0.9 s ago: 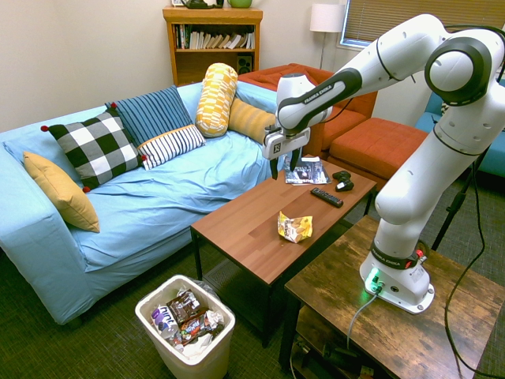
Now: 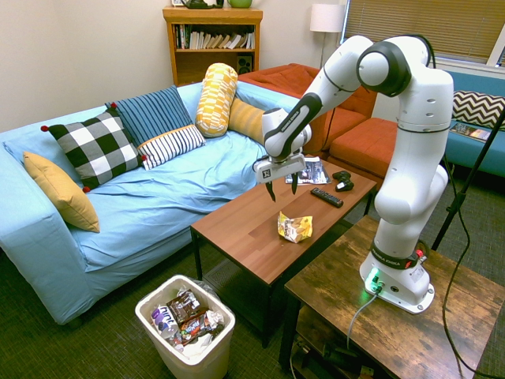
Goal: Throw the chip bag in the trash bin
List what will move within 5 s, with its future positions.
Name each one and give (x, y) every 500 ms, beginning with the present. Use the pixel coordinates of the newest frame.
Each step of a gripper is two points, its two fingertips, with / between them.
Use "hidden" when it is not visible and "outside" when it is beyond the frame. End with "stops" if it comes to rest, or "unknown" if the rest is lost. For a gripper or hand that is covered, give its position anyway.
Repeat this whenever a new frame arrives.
yellow chip bag: (295, 227) (295, 227) (295, 227) (296, 227) (297, 226) (297, 225) (268, 225) (239, 226) (211, 265) (203, 296) (196, 310)
robot gripper: (275, 201)/(294, 194) (274, 221)/(292, 212) (279, 229)/(295, 220) (279, 230)/(293, 221) (282, 227)/(291, 222) (284, 224)/(286, 223) (252, 227)/(255, 225) (221, 230)/(223, 228) (192, 272)/(195, 270) (184, 307)/(186, 304) (178, 320)/(181, 316)

